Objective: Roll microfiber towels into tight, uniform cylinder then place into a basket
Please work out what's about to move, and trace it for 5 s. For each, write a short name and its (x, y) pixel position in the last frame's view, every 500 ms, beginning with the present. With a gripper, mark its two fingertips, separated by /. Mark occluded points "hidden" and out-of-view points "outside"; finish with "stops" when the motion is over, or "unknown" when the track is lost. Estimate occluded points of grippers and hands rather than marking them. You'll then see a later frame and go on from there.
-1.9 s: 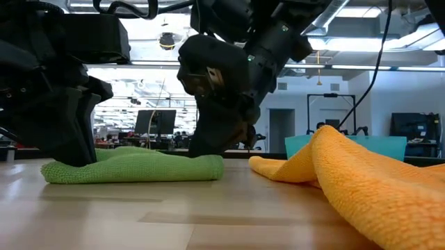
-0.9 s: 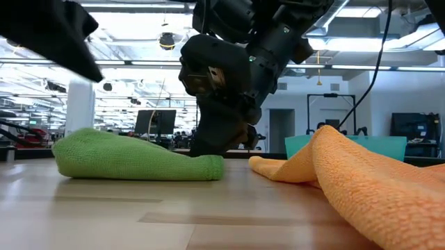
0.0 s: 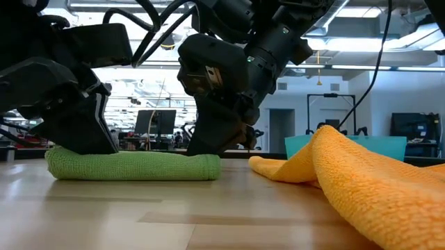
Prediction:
orange microfiber towel: (372, 184) (372, 184) (372, 184) (372, 184) (372, 184) (372, 184) (369, 187) (367, 191) stops
robot's left gripper: (106, 173)/(105, 174) (105, 175)/(103, 177) (105, 177)/(104, 179) (105, 177)/(104, 179) (107, 177)/(106, 179) (106, 177)/(105, 179) (107, 177)/(106, 179) (107, 176)/(106, 178) (111, 172)/(107, 180) (109, 156)/(98, 169) (94, 119)/(70, 129)
robot's right gripper: (188, 173)/(189, 173) (185, 170)/(189, 174) (192, 149)/(197, 156) (233, 68)/(235, 76) (254, 58)/(254, 62) (217, 102)/(216, 98) (190, 171)/(186, 148) (193, 181)/(193, 173) (195, 184)/(195, 180) stops

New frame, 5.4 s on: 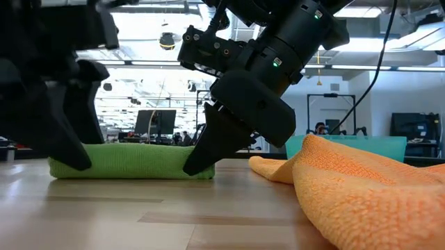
green microfiber towel: (131, 161) (131, 161) (102, 152) (97, 167) (94, 165) (90, 161) (89, 158) (89, 162) (89, 168) stops
robot's left gripper: (102, 153)/(87, 167) (74, 185)/(63, 193) outside outside (14, 189)/outside (18, 144)/outside (23, 21)/outside (91, 140)/(69, 140) (64, 186)/(49, 186) (55, 196)/(41, 195) (54, 197)/(39, 196)
robot's right gripper: (193, 183)/(194, 180) (195, 176)/(195, 175) (209, 165)/(209, 171) (192, 180)/(195, 186) (189, 181)/(192, 187) (188, 182)/(192, 188) (187, 181)/(190, 187) (186, 180)/(189, 186) (185, 176)/(191, 187) (177, 156)/(187, 180) (183, 144)/(197, 177)

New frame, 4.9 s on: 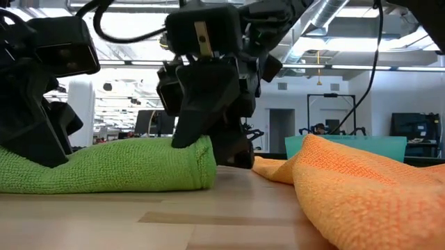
green microfiber towel: (89, 166) (90, 164) (91, 164) (91, 165) (102, 164) (128, 162) (137, 159) (131, 165) stops
robot's left gripper: (54, 197)/(39, 197) (63, 196)/(52, 194) (66, 194)/(57, 192) (69, 194)/(61, 190) (76, 189)/(68, 185) (103, 161)/(95, 156) (123, 105)/(114, 99) (107, 165)/(102, 162) (88, 185)/(81, 183) (98, 188)/(92, 186) (100, 187)/(95, 185)
robot's right gripper: (179, 145)/(192, 177) (206, 128)/(215, 157) (192, 58)/(184, 83) (140, 124)/(142, 129) (162, 155)/(162, 155) (188, 170)/(188, 170) (188, 172)/(188, 172) (185, 171)/(186, 171) (180, 169)/(181, 169) (208, 110)/(208, 111) (240, 85)/(238, 82)

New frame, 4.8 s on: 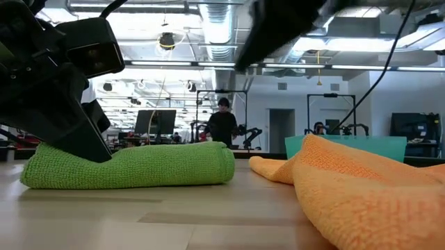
green microfiber towel: (129, 165) (129, 165) (134, 165) (143, 166) (152, 166) (154, 165) (155, 165) (155, 165) (159, 164) (167, 163) (174, 161)
robot's left gripper: (100, 187)/(94, 186) (101, 187)/(96, 185) (101, 187)/(97, 185) (116, 179)/(114, 176) (131, 172)/(131, 169) (132, 173)/(132, 170) (132, 173)/(132, 171) (132, 174)/(131, 171) (138, 170)/(138, 167) (153, 154)/(152, 153) (135, 127)/(133, 125)
robot's right gripper: (237, 69)/(235, 69) (212, 111)/(209, 104) (189, 156)/(179, 139) (161, 158)/(155, 139) (171, 177)/(167, 158) (173, 162)/(169, 141) (170, 166)/(167, 147) (169, 163)/(165, 143) (178, 175)/(171, 157) (191, 198)/(187, 185) (189, 187)/(188, 184)

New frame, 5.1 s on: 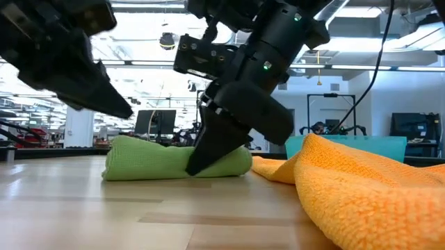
green microfiber towel: (177, 160) (211, 144) (241, 99) (272, 106) (303, 113) (327, 119) hidden hidden hidden hidden hidden
robot's left gripper: (131, 115)/(128, 112) (115, 100)/(112, 97) (113, 102)/(109, 99) (113, 103)/(109, 99) (112, 103)/(109, 99) (109, 104)/(106, 99) (120, 107)/(119, 102) stops
robot's right gripper: (195, 184)/(195, 181) (218, 143)/(217, 141) (244, 97)/(243, 95) (289, 83)/(289, 81) (315, 99)/(315, 97) (329, 117)/(328, 115) (329, 125)/(328, 123) (332, 133)/(332, 131) (332, 150)/(331, 148) (333, 152)/(330, 148) (334, 153)/(327, 144)

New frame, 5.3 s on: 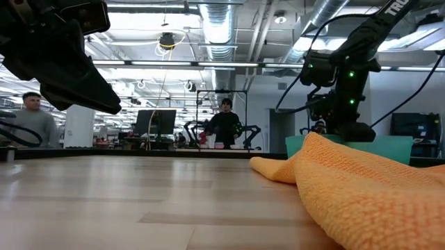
orange microfiber towel: (366, 192) (366, 192) (366, 192) (366, 192) (366, 192) (363, 190) (346, 179) (335, 174) stops
robot's left gripper: (119, 109)/(117, 104) (119, 109)/(117, 104) (127, 110)/(125, 106) (147, 113)/(146, 111) (167, 116)/(167, 118) (181, 70)/(182, 67) (156, 96)/(156, 92) (150, 102)/(150, 99) (179, 106)/(181, 103) (183, 146)/(189, 143) (188, 152)/(194, 146)
robot's right gripper: (334, 152)/(328, 143) (322, 138)/(319, 131) (319, 102)/(319, 100) (320, 83)/(321, 84) (291, 120)/(293, 120) (282, 166)/(286, 166) (209, 173)/(214, 174) (239, 132)/(241, 132) (296, 98)/(298, 95) (333, 119)/(333, 116) (337, 118)/(338, 117)

